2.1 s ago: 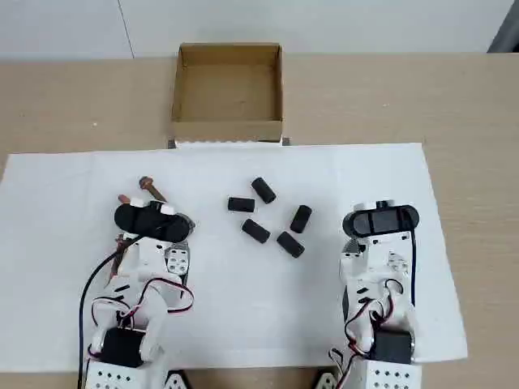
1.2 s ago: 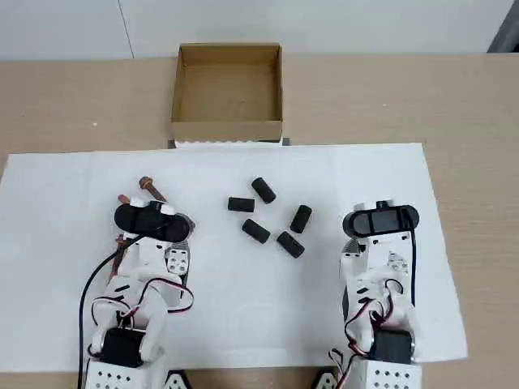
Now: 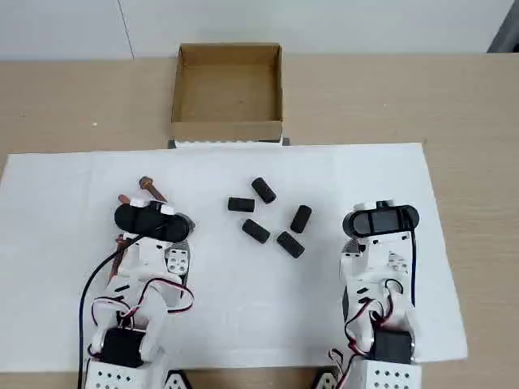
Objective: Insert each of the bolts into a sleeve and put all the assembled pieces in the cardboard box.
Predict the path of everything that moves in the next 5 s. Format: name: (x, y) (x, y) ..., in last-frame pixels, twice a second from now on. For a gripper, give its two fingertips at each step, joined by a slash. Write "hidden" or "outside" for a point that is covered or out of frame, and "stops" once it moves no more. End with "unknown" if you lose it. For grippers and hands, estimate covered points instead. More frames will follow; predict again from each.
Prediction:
left gripper: (168, 213)/(179, 216) (168, 213)/(179, 216) (168, 213)/(179, 216) (162, 209)/(173, 211) (149, 199)/(159, 200) (138, 192)/(148, 193) (133, 203)/(144, 204) (118, 224)/(129, 224) (118, 238)/(129, 238) stops
right gripper: (354, 220)/(365, 219) (354, 220)/(365, 219) (354, 220)/(365, 219) (355, 221)/(365, 219) (356, 223)/(366, 221) (357, 224)/(368, 223) (345, 221)/(359, 221) (295, 210)/(317, 212) (285, 212)/(313, 218) (283, 214)/(310, 221) (283, 217)/(307, 223)

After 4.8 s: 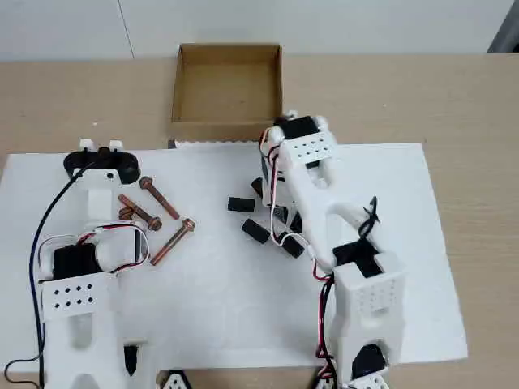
black sleeve: (301, 219) (295, 217) (295, 206) (319, 212) (338, 219) (354, 224) (354, 224) (354, 230) stops
left gripper: (119, 241)/(131, 241) (119, 241)/(131, 241) (117, 235)/(128, 235) (112, 208)/(125, 207) (119, 203)/(136, 200) (129, 205)/(152, 198) (132, 194)/(152, 182) (133, 193)/(154, 181) (137, 196)/(156, 185) (140, 198)/(157, 188) (144, 196)/(157, 189)
right gripper: (282, 217)/(309, 224) (285, 217)/(304, 222) (286, 203)/(304, 208) (310, 210)/(328, 214) (328, 216)/(347, 221) (343, 220)/(363, 226) (343, 220)/(363, 226) (343, 227)/(363, 232) stops

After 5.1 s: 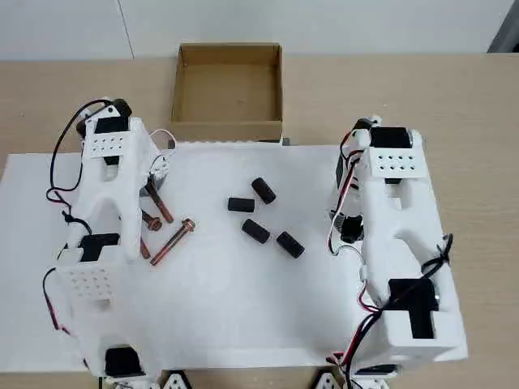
black sleeve: (353, 229) hidden (365, 216) (361, 219) hidden (249, 246) (247, 248) (245, 252) (242, 255) hidden hidden
copper-coloured bolt: (158, 200) (163, 179) (153, 182) (150, 190) (153, 200) (174, 212) (193, 219) (205, 224) (216, 229) (226, 237) (236, 248)
left gripper: (144, 195)/(157, 189) (151, 170)/(163, 166) (145, 165)/(158, 164) (144, 170)/(157, 170) (142, 184)/(156, 182) (155, 199)/(169, 192) (172, 206)/(186, 198) (184, 209)/(198, 201) (196, 213)/(209, 205) (205, 218)/(219, 214) (213, 224)/(227, 225)
right gripper: (342, 226)/(362, 232) (346, 202)/(365, 207) (352, 208)/(371, 211) (351, 222)/(371, 223) (312, 226)/(330, 223) (261, 243)/(276, 234) (240, 255)/(255, 244) (237, 258)/(252, 246) (233, 261)/(249, 248) stops

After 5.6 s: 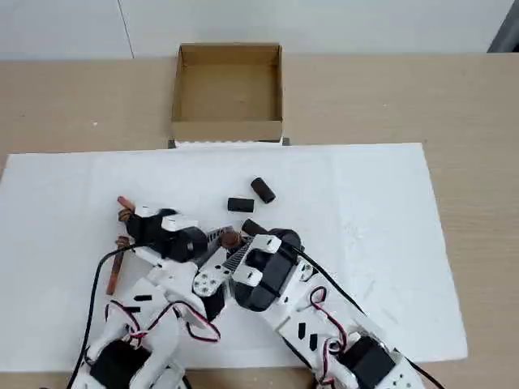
copper-coloured bolt: (247, 261) hidden hidden hidden hidden (259, 102) hidden hidden hidden (264, 104) (264, 104)
left gripper: (222, 232)/(236, 239) (198, 225)/(211, 230) (174, 218)/(185, 221) (149, 211)/(160, 211) (151, 212)/(162, 212) stops
right gripper: (237, 262)/(252, 249) (256, 249)/(272, 239) (276, 237)/(292, 228) (295, 224)/(311, 218) (273, 167)/(290, 161) (251, 110)/(268, 105) (249, 107)/(268, 101) (247, 104)/(268, 98) (251, 105)/(273, 97) (262, 146)/(285, 136) (258, 171)/(281, 160)

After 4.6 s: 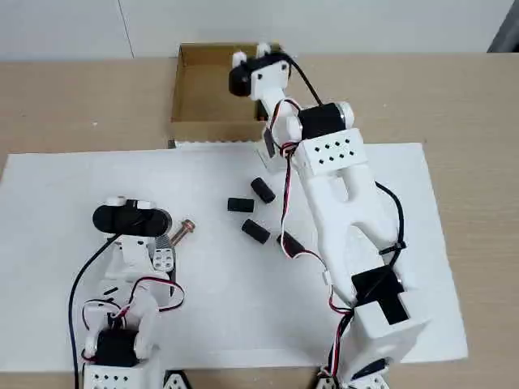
left gripper: (153, 212)/(164, 213) (153, 212)/(164, 213) (153, 212)/(164, 213) (153, 212)/(164, 213) (153, 212)/(164, 213) (153, 212)/(164, 213) (145, 208)/(160, 210) (156, 215)/(174, 221) (167, 222)/(187, 231) (172, 225)/(189, 236) (174, 227)/(189, 238)
right gripper: (264, 154)/(287, 144) (256, 176)/(279, 164) (249, 195)/(272, 182) (252, 198)/(271, 186) (255, 194)/(270, 184) (267, 190)/(283, 180) (316, 218)/(333, 210) (342, 242)/(360, 236) (350, 251)/(368, 247) stops

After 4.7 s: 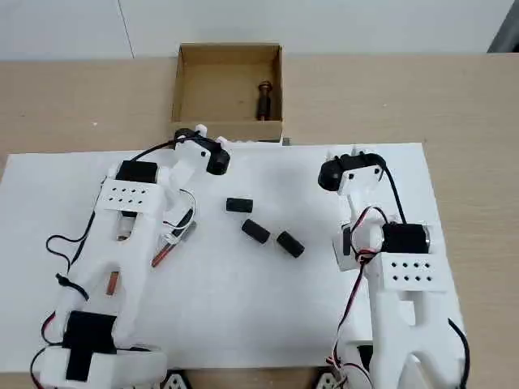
black sleeve: hidden hidden hidden (358, 230) hidden hidden hidden (245, 243) (236, 249) (235, 250) (238, 246)
copper-coloured bolt: (174, 243) (175, 243) (176, 242) (174, 224) (183, 206) hidden hidden (196, 216) (209, 219) (213, 218) (215, 220)
left gripper: (173, 226)/(188, 237) (176, 228)/(189, 238) (179, 230)/(190, 239) (175, 207)/(187, 213) (182, 187)/(195, 191) (169, 185)/(181, 187) (173, 193)/(186, 191) (178, 201)/(192, 195) (191, 204)/(205, 197) (195, 203)/(209, 196) (195, 204)/(210, 197)
right gripper: (350, 252)/(368, 247) (350, 252)/(368, 247) (350, 252)/(368, 247) (350, 236)/(368, 231) (352, 230)/(370, 226) (339, 228)/(357, 224) (294, 240)/(310, 231) (248, 251)/(264, 239) (231, 259)/(246, 245) (229, 260)/(244, 246) (233, 256)/(247, 242)

